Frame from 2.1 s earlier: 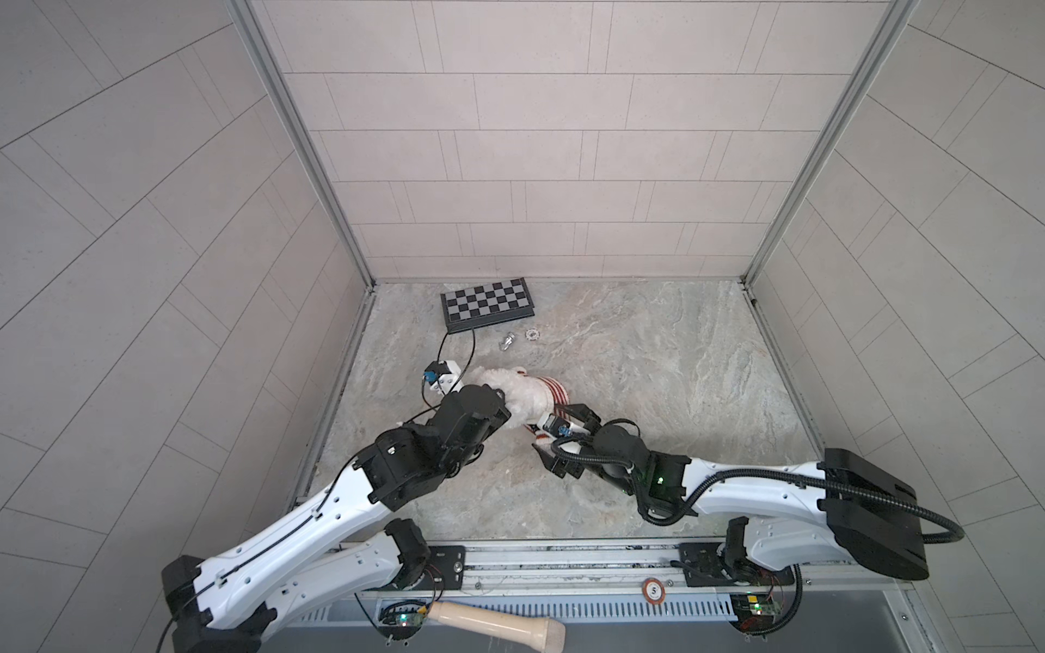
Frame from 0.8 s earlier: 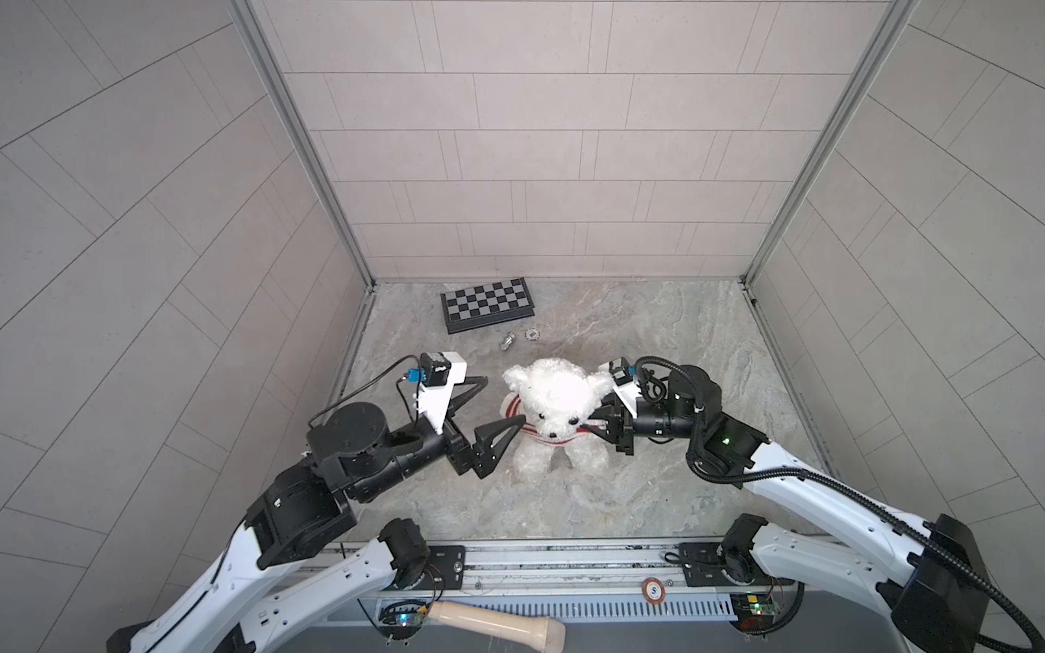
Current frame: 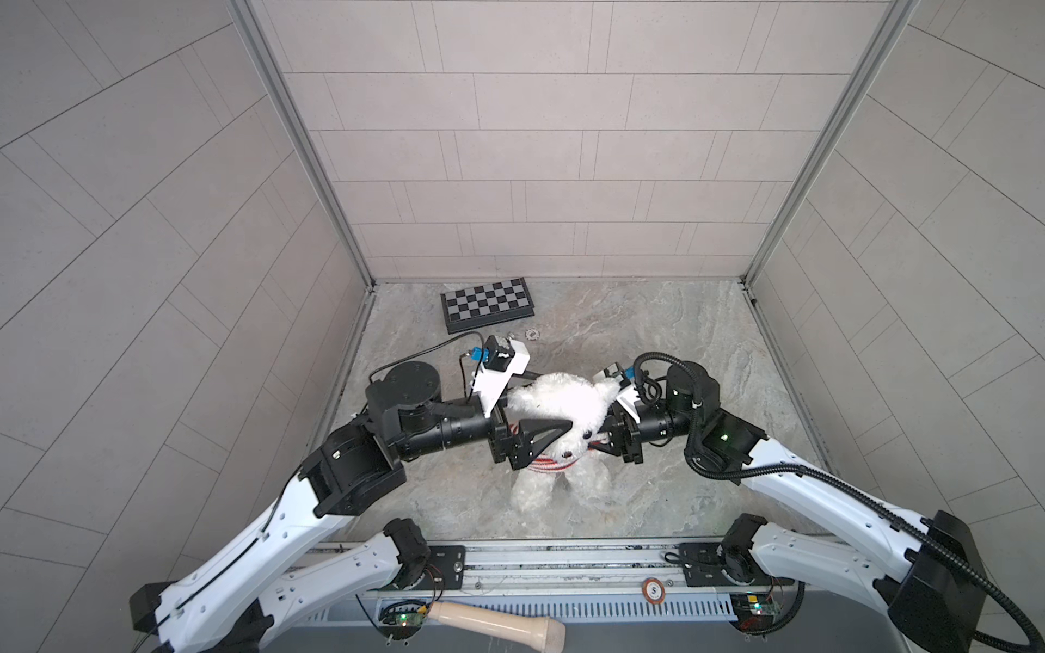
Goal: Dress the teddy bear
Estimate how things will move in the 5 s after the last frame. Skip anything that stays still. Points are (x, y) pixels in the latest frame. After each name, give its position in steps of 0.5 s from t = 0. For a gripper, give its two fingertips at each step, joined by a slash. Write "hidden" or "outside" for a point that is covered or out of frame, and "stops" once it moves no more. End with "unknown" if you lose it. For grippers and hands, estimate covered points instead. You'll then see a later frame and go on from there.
white teddy bear: (558, 431) (558, 429) (558, 424) (553, 411) (547, 397) stops
red and white striped sweater: (554, 452) (547, 452) (545, 444) (546, 429) (547, 415) (550, 412) stops
left gripper: (573, 424)/(544, 379) (568, 405)/(552, 390) (558, 403)/(550, 398) (545, 375)/(536, 373) (531, 348)/(522, 348) (533, 339)/(525, 340) stops
right gripper: (588, 444)/(593, 434) (589, 444)/(594, 434) (586, 439)/(593, 429) (612, 438)/(620, 421) (638, 438)/(648, 413) (602, 438)/(608, 418) (577, 433)/(586, 415) (575, 423)/(588, 403) (568, 418)/(574, 407) (576, 415)/(578, 409) (590, 422)/(591, 417)

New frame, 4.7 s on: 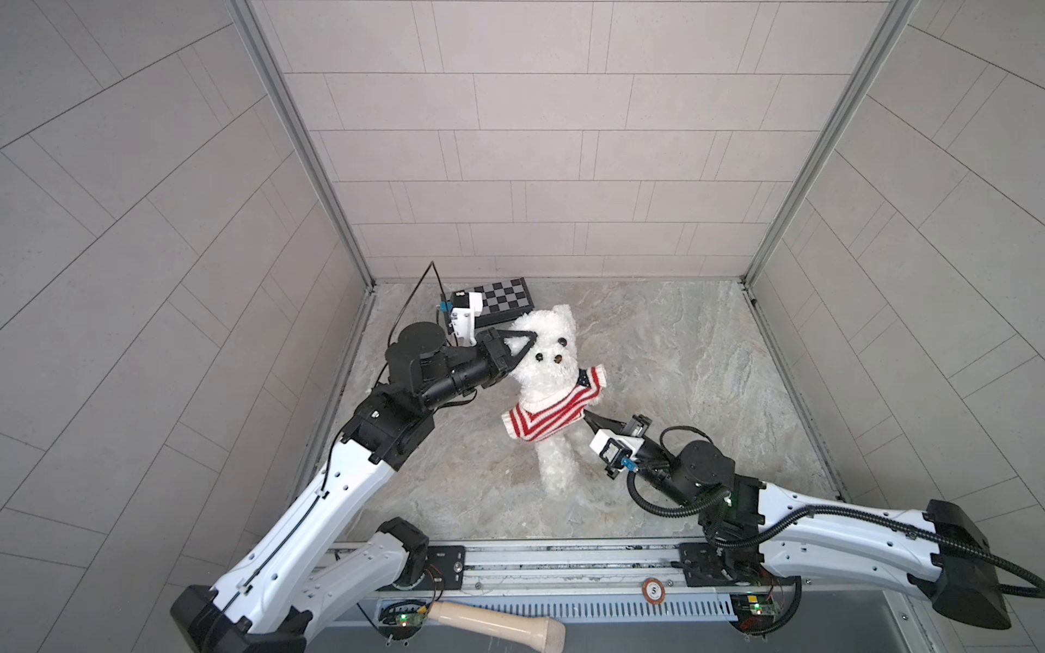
white teddy bear: (549, 393) (552, 389) (547, 389) (553, 395) (558, 402) (559, 412) (560, 423) (558, 432) (553, 438) (548, 444) (527, 427)
red and white striped sweater: (552, 408) (555, 406) (550, 406) (558, 414) (564, 421) (565, 428) (565, 436) (562, 443) (555, 447) (548, 451) (521, 441)
left gripper: (537, 335)/(529, 335) (537, 336)/(529, 338) (529, 333)/(521, 335) (535, 340)/(527, 342) (540, 347)/(532, 351) (537, 351)/(529, 355) (529, 352)/(521, 355) (521, 355)/(513, 359) (514, 361)/(507, 366) (508, 368)/(501, 374) (500, 368)/(493, 373)
right gripper: (583, 415)/(585, 410) (594, 426)/(596, 421) (606, 428)/(614, 418) (612, 424)/(621, 408) (615, 423)/(625, 406) (619, 429)/(627, 416) (627, 433)/(633, 424) (626, 438)/(631, 432) (613, 445)/(617, 439) (599, 451)/(604, 446) (606, 449)/(613, 440)

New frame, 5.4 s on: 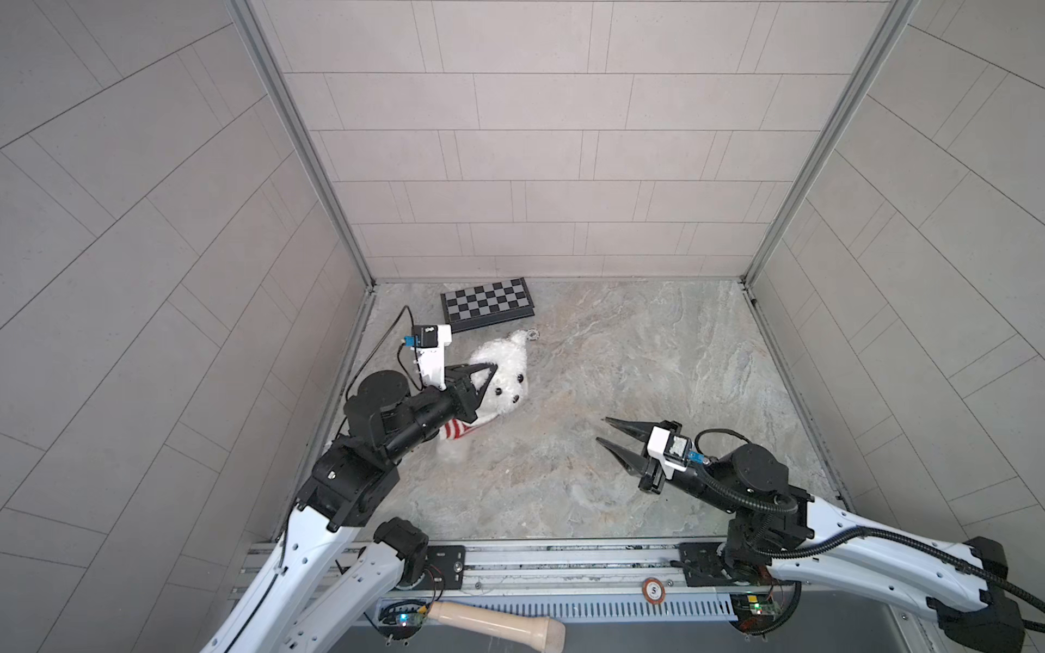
white teddy bear: (487, 389) (511, 366) (536, 375) stops
red and white striped sweater: (465, 420) (516, 389) (545, 397) (547, 395) (562, 403) (554, 403) stops
left gripper: (496, 366)/(490, 367) (495, 338)/(488, 340) (508, 341)/(501, 344) (514, 343)/(508, 346) stops
right gripper: (596, 438)/(604, 418) (585, 434)/(593, 418) (583, 398)/(593, 389) (581, 389)/(593, 375) (603, 398)/(611, 387) (586, 405)/(598, 389) (583, 404)/(599, 389) (586, 401)/(598, 389) (588, 398)/(598, 390) (582, 401)/(588, 393) (575, 400)/(579, 393)

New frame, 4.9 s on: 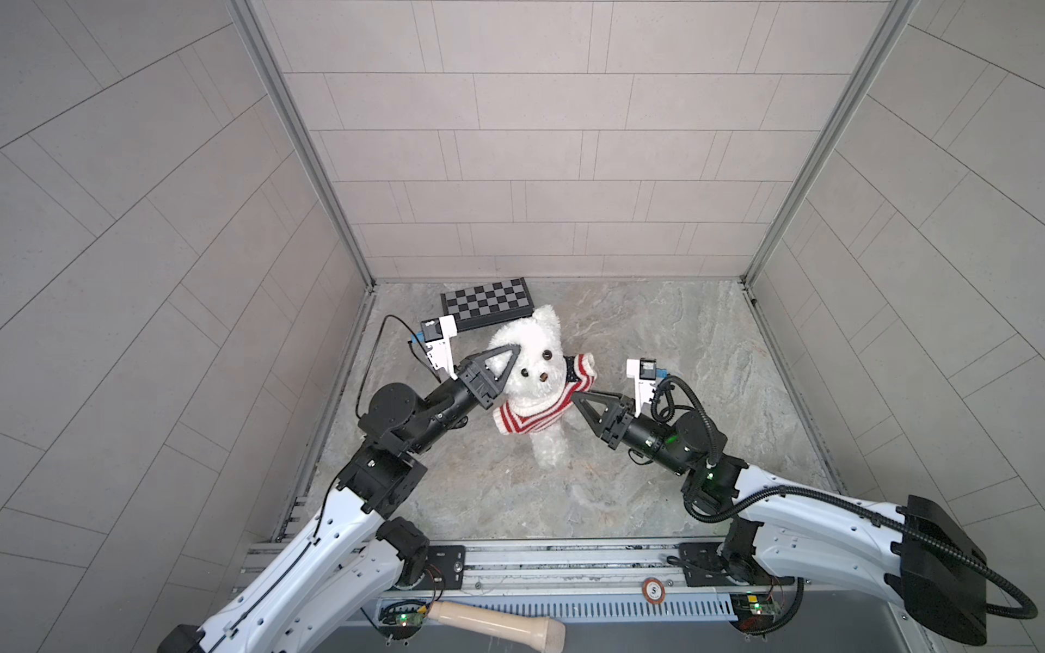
white teddy bear: (537, 380) (544, 387) (540, 390) (550, 386) (553, 384) (552, 383) (551, 385) (539, 390) (517, 410) (514, 433) (520, 436)
red and white striped sweater: (547, 400) (555, 406) (550, 410) (562, 406) (566, 405) (567, 403) (564, 404) (544, 410) (515, 427) (497, 447) (497, 446)
left gripper: (521, 344)/(514, 346) (518, 349)/(511, 351) (514, 354)/(508, 356) (521, 352)/(515, 355) (525, 351)/(519, 354) (525, 351)/(518, 354) (523, 353)/(517, 355) (521, 354)/(514, 356) (527, 368)/(520, 366) (539, 405)/(533, 398) (537, 428)/(529, 416)
right gripper: (572, 398)/(576, 392) (588, 405)/(591, 400) (583, 410)/(585, 405) (604, 413)/(613, 400) (603, 413)/(611, 403) (609, 410)/(613, 406) (613, 413)/(620, 403) (630, 413)/(645, 389) (595, 425)/(612, 382) (578, 424)/(593, 374) (556, 425)/(568, 391)

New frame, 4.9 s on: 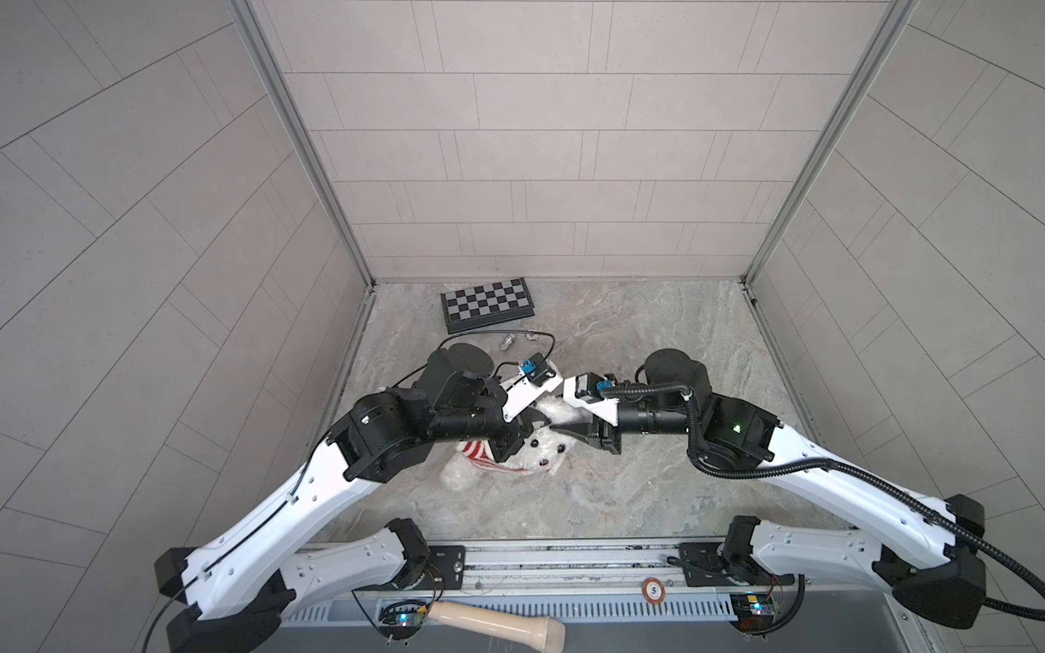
white teddy bear: (518, 439) (531, 423) (543, 410) (550, 414) (554, 415) (548, 410) (541, 407) (537, 407) stops
red and white striped sweater: (495, 451) (507, 429) (516, 412) (514, 413) (512, 412) (507, 401) (506, 396) (510, 398) stops
left gripper: (539, 426)/(534, 416) (531, 435)/(511, 416) (525, 443)/(493, 416) (527, 443)/(494, 413) (523, 441)/(492, 411) (493, 427)/(479, 409) (484, 416)/(475, 406) (489, 416)/(481, 408) (493, 419)/(485, 410) stops
right gripper: (550, 428)/(563, 392) (577, 413)/(588, 390) (602, 402)/(610, 389) (614, 405)/(621, 390) (626, 407)/(633, 388) (636, 411)/(647, 375) (595, 429)/(605, 385) (551, 418)/(556, 393) (531, 410)/(536, 396) (514, 419)/(521, 403) (511, 420)/(517, 408)

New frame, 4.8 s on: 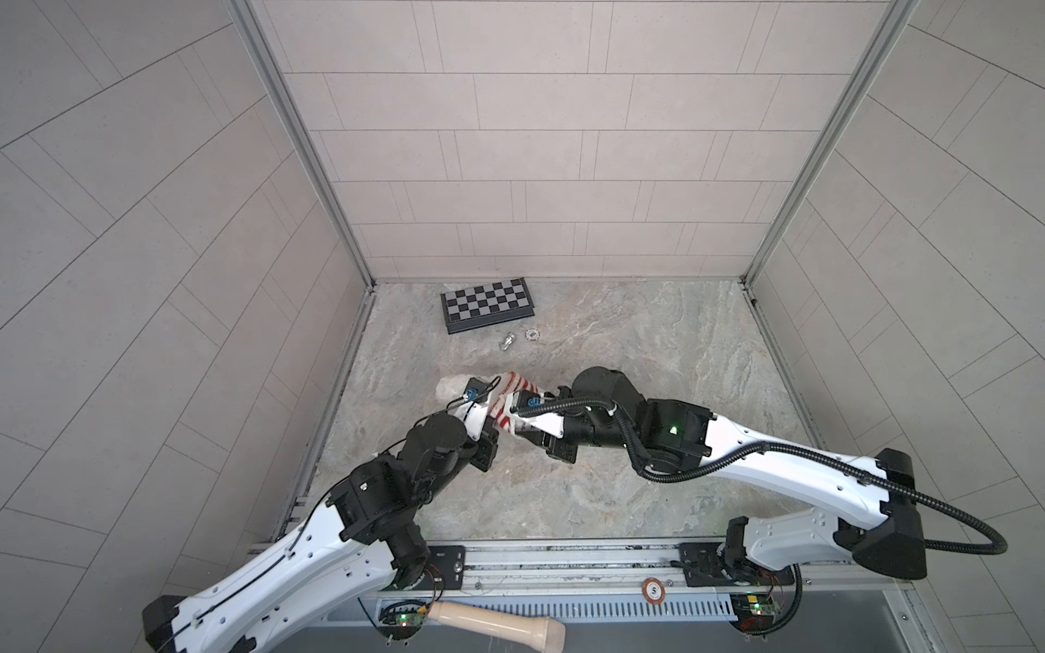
white teddy bear: (534, 408) (527, 410) (527, 418) (552, 438) (554, 442) (555, 444) (559, 448) stops
red and white striped sweater: (513, 402) (516, 405) (518, 413) (542, 436) (542, 441) (542, 442) (546, 444) stops
left gripper: (495, 420)/(487, 411) (498, 423)/(490, 415) (501, 429)/(493, 420) (521, 436)/(496, 418) (536, 438)/(526, 429) (536, 431)/(531, 426) (522, 435)/(518, 430) (522, 436)/(519, 432) (536, 442)/(526, 433) (543, 442)/(534, 433) (549, 440)/(543, 434)
right gripper: (509, 421)/(516, 406) (514, 418)/(518, 410) (526, 423)/(529, 415) (544, 434)/(547, 428) (544, 442)/(547, 436) (545, 444)/(549, 438) (558, 430)/(561, 425) stops

